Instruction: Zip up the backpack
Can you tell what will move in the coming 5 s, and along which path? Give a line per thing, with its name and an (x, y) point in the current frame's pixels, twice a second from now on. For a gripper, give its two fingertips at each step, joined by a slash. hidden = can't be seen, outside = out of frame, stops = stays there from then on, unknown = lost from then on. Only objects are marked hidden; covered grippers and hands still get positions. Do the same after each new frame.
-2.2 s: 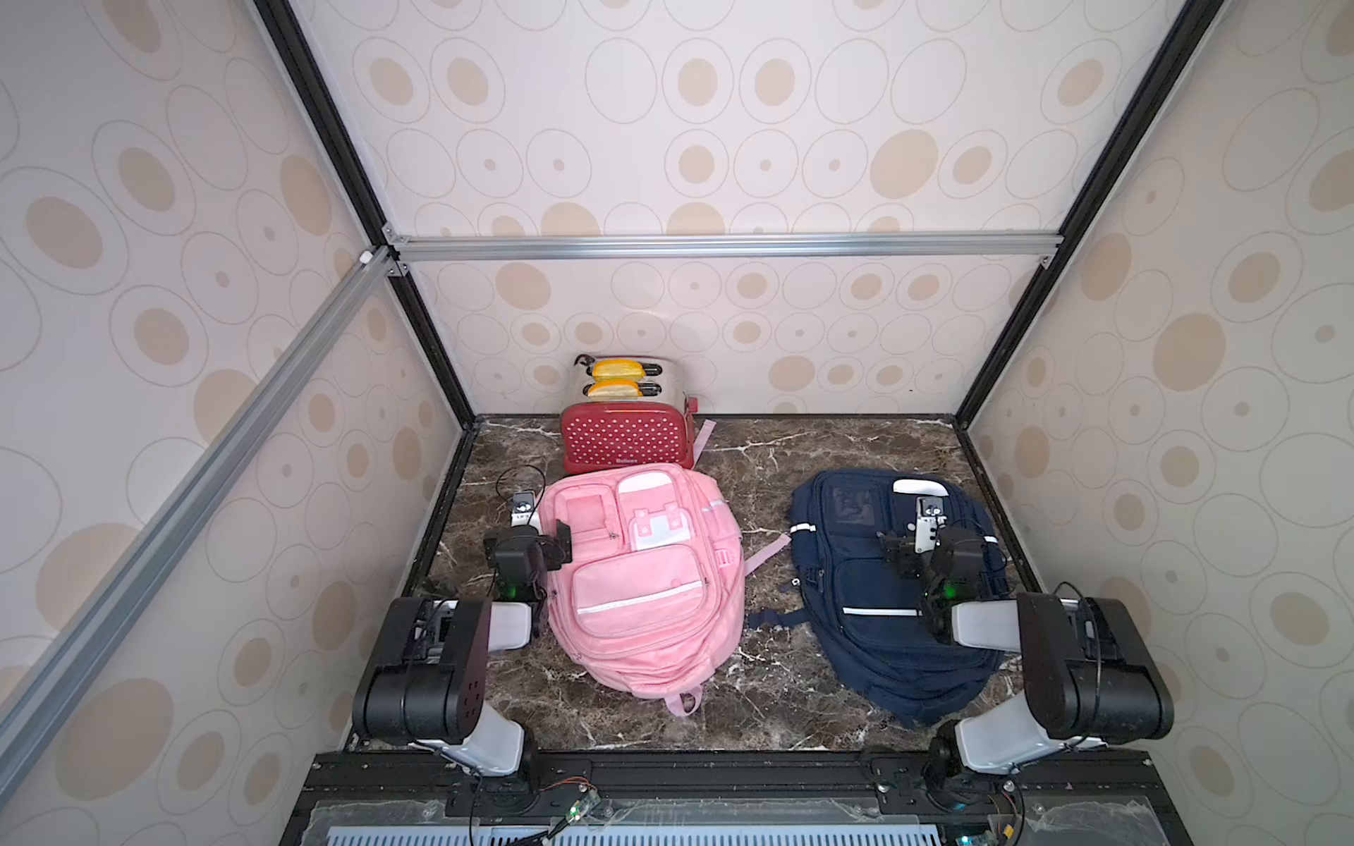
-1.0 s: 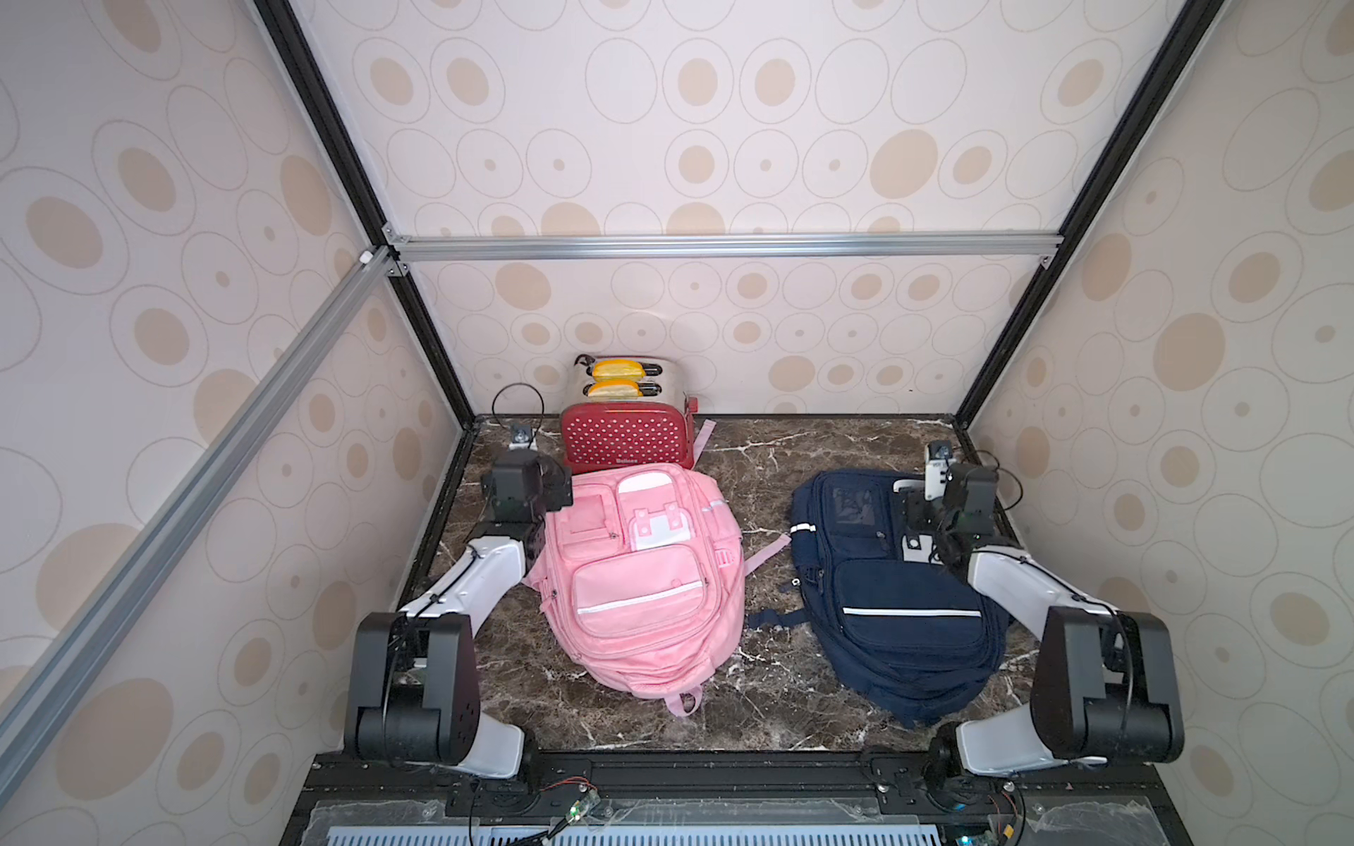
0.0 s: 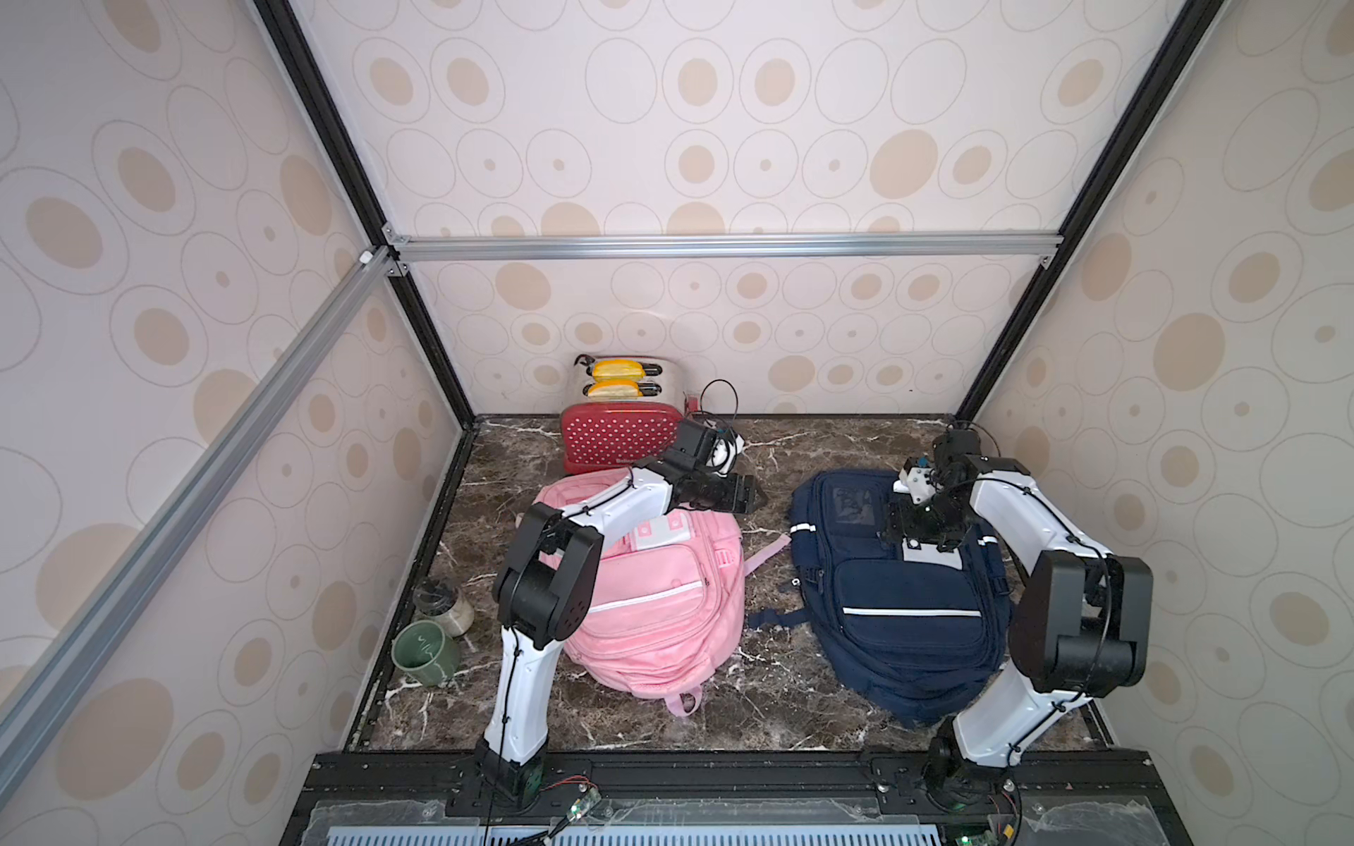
navy blue backpack: (899, 592) (899, 592) (899, 592) (897, 588) (893, 580) (891, 575) (878, 575) stops
robot's left gripper: (736, 500)/(769, 502) (761, 525)/(795, 525) (776, 536)/(807, 536) (792, 539)/(809, 537) (801, 530)/(802, 530) (796, 518)/(797, 518) (772, 531)/(773, 531) (748, 537)/(776, 534) (732, 517)/(763, 518) (742, 530)/(771, 528) (752, 527)/(779, 521)
robot's right gripper: (882, 538)/(920, 540) (884, 555)/(923, 559) (941, 569)/(988, 582) (941, 594)/(978, 615) (937, 579)/(969, 599) (922, 532)/(948, 549) (901, 531)/(926, 546) (904, 525)/(933, 540) (854, 520)/(885, 526) (786, 579)/(812, 577) (786, 586)/(807, 584)

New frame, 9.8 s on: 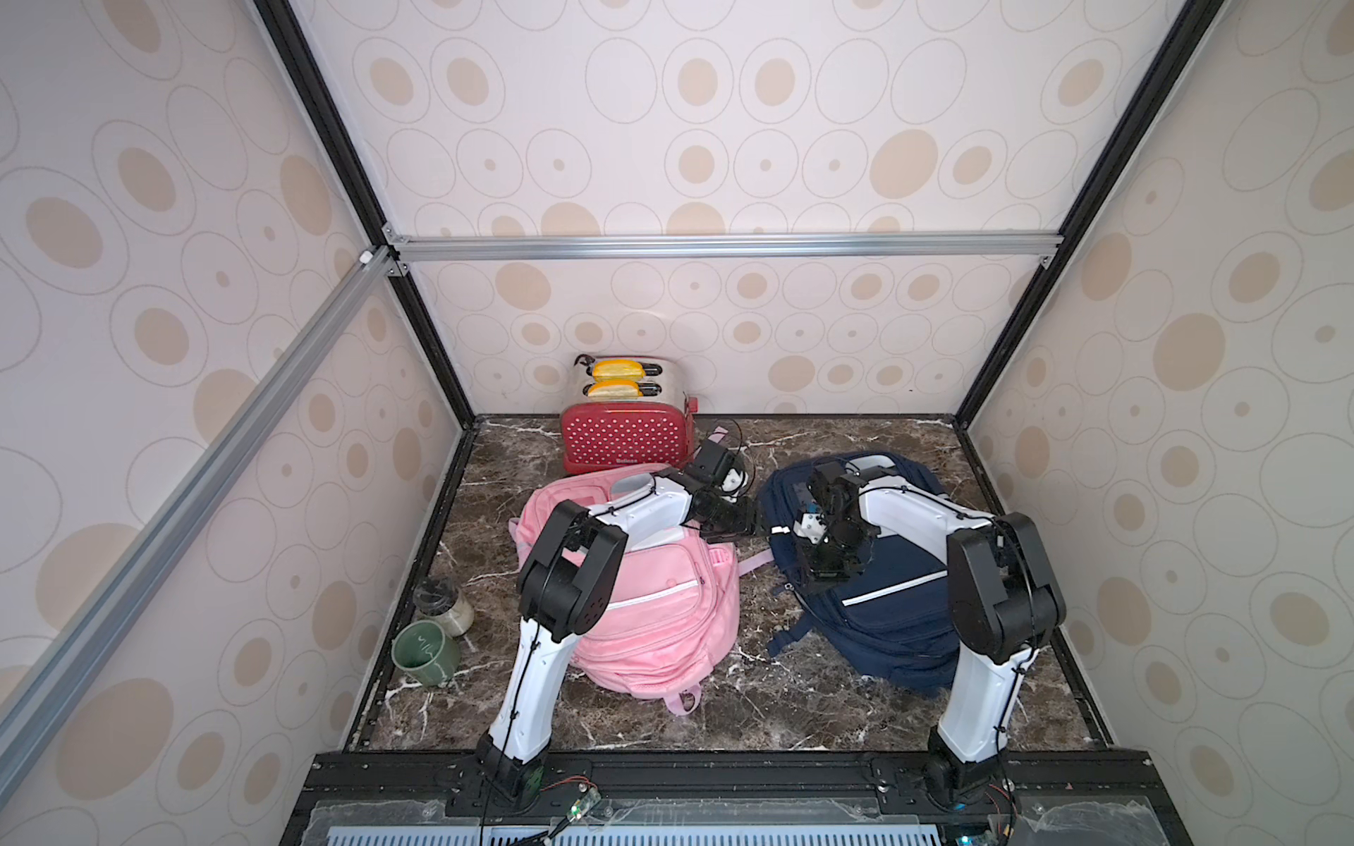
robot's left gripper: (741, 536)/(769, 532) (740, 537)/(768, 533) (740, 537)/(768, 533) (743, 541)/(771, 536) (763, 538)/(789, 529) (773, 550)/(797, 539) (780, 537)/(797, 525) (772, 536)/(788, 523) (779, 516)/(795, 503) (783, 533)/(800, 519) (791, 531)/(795, 527)
robot's right gripper: (803, 592)/(813, 592) (803, 591)/(811, 592) (806, 592)/(812, 592) (808, 591)/(812, 591) (809, 587)/(813, 587) (804, 573)/(807, 573) stops

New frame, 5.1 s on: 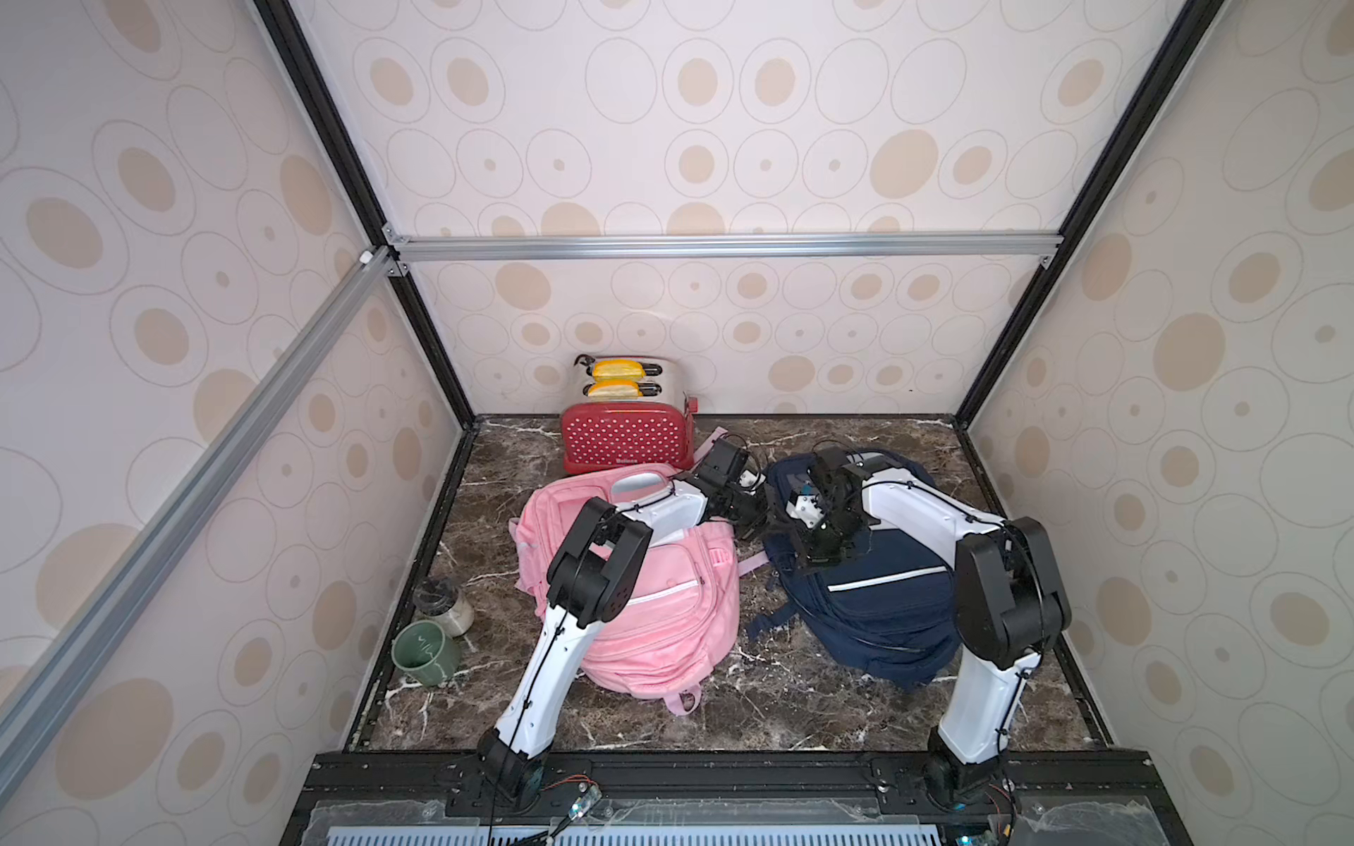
navy blue backpack: (870, 563) (867, 563) (858, 551) (845, 539) (835, 537) (829, 537) (826, 537) stops
robot's left gripper: (793, 528)/(793, 528) (788, 529)/(789, 528) (785, 520)/(786, 519) (764, 494)/(765, 493) (741, 496)/(756, 482) (720, 518)/(737, 502) (746, 548)/(764, 531) (763, 557)/(778, 541) (773, 558)/(774, 556) (761, 553)/(762, 552) (756, 539)/(757, 538)
robot's right gripper: (797, 573)/(800, 573) (799, 580)/(802, 580) (811, 601)/(814, 600) (835, 617)/(838, 616) (832, 615)/(835, 615) (812, 609)/(815, 608) (809, 606)/(812, 605) (803, 593)/(806, 592) (802, 592)/(805, 591) (831, 603)/(834, 602) (871, 600)/(873, 598)

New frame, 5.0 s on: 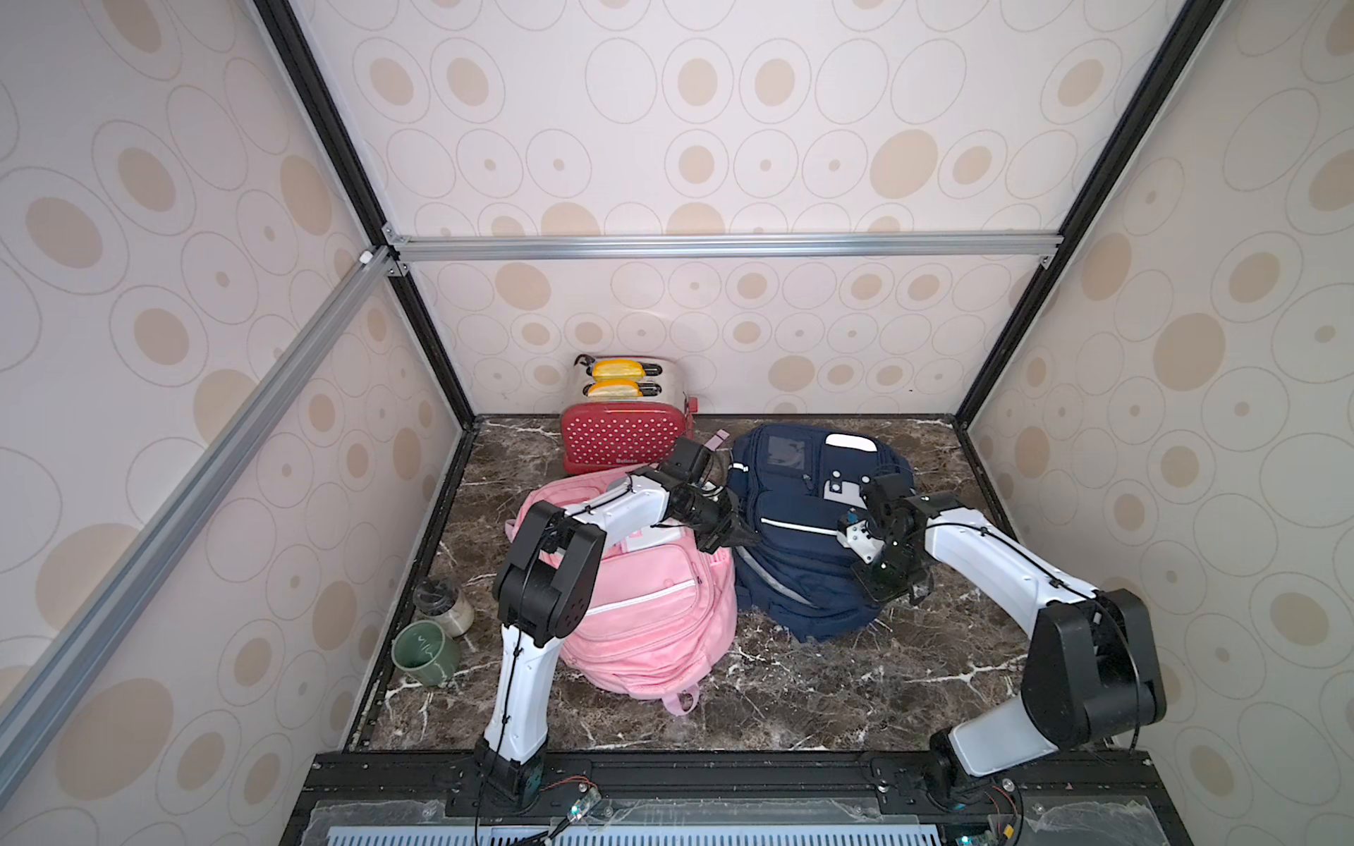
pink backpack: (630, 582) (629, 582) (621, 582) (607, 584) stops
robot's left gripper: (756, 539)/(757, 538) (755, 531)/(756, 530) (744, 535)/(748, 530) (777, 544)/(792, 525) (800, 586)/(817, 565) (805, 587)/(818, 569) (813, 580)/(814, 579) (809, 579)/(811, 577) (809, 578)/(811, 576) (815, 575)/(816, 573) (818, 580)/(835, 564)
robot's right gripper: (870, 600)/(873, 598) (902, 589)/(905, 588) (889, 568)/(892, 567) (872, 575)/(875, 574) (872, 571)/(875, 571) (868, 575)/(871, 575) (869, 589)/(872, 587) (885, 592)/(888, 591) (907, 557)/(910, 556) (905, 554)/(908, 554) (898, 541)/(936, 542)

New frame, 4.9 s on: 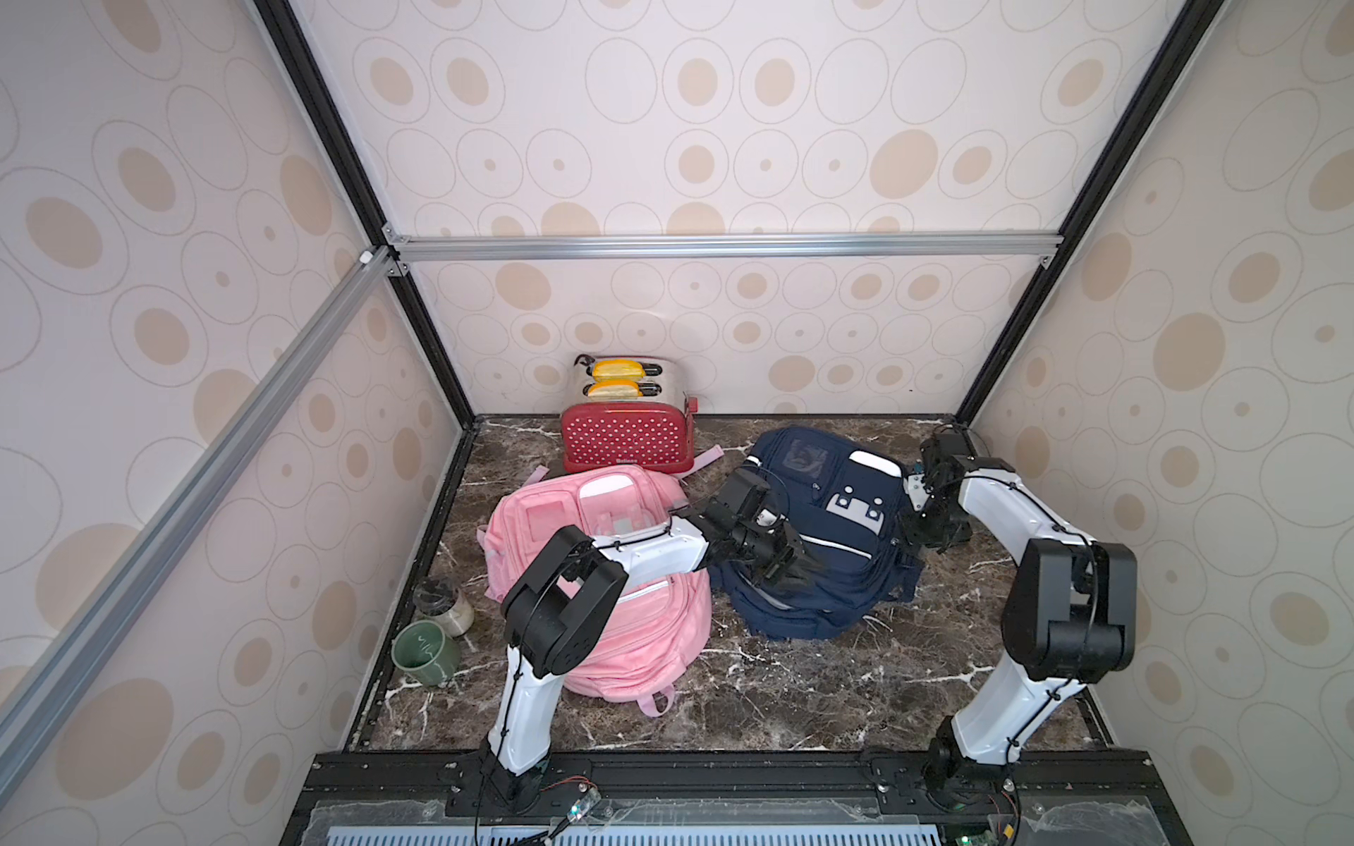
navy blue backpack: (817, 531) (817, 531) (818, 531) (842, 537) (861, 542) (867, 542) (861, 540) (856, 538) (845, 512) stops
robot's left gripper: (816, 582)/(828, 569) (769, 552)/(795, 547) (696, 530)/(721, 526) (700, 529)/(725, 525) (718, 503)/(742, 498) (753, 504)/(773, 496) (781, 509)/(793, 504) (773, 518)/(773, 518) (762, 511)/(763, 511) (781, 519)/(782, 519) (790, 516)/(791, 515)
robot's right gripper: (904, 547)/(937, 543) (831, 541)/(863, 550) (793, 572)/(823, 579) (847, 586)/(881, 587) (889, 573)/(924, 575) (851, 586)/(881, 595) (840, 610)/(869, 620) (841, 614)/(871, 622) (854, 574)/(883, 583) (868, 547)/(899, 555) (815, 582)/(848, 582)

